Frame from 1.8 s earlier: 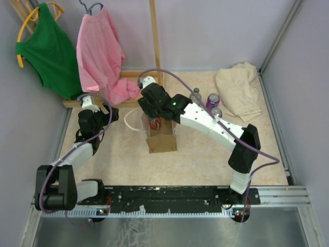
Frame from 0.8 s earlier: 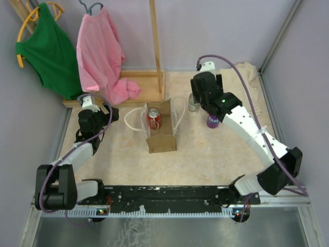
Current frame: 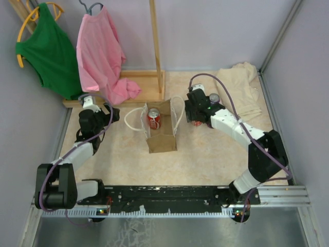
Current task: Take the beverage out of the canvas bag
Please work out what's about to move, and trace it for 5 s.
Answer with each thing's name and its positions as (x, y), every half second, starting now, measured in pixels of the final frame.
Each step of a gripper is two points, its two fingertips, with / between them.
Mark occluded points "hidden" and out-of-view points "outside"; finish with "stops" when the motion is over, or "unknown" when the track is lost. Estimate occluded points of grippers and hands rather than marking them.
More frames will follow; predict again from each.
robot's right gripper: (192, 116)/(204, 114) (193, 117)/(205, 115) (192, 118)/(204, 116) (190, 118)/(204, 116) (190, 102)/(207, 100) (179, 77)/(199, 73) (154, 105)/(167, 98) (147, 119)/(160, 111) (149, 118)/(164, 111) (148, 121)/(162, 114) (150, 121)/(160, 116)

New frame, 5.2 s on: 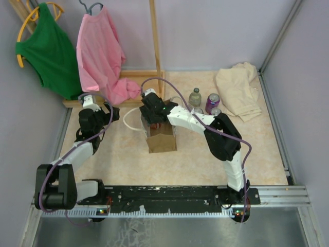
red cola can: (154, 119) (154, 113) (151, 101) hidden hidden hidden (205, 135) stops
robot's left gripper: (104, 113)/(118, 109) (104, 113)/(118, 109) (104, 113)/(118, 109) (104, 113)/(118, 109) (104, 113)/(119, 109) (105, 113)/(119, 109) (105, 114)/(119, 109) (106, 114)/(120, 110) (105, 113)/(119, 109) (101, 110)/(116, 106) (97, 110)/(112, 105)
robot's right gripper: (150, 121)/(160, 115) (149, 118)/(160, 112) (147, 92)/(159, 85) (191, 75)/(208, 72) (206, 120)/(221, 118) (202, 135)/(215, 134) (199, 134)/(211, 133) (195, 130)/(214, 131) (199, 122)/(219, 123) (252, 103)/(270, 115) (281, 109)/(295, 128)

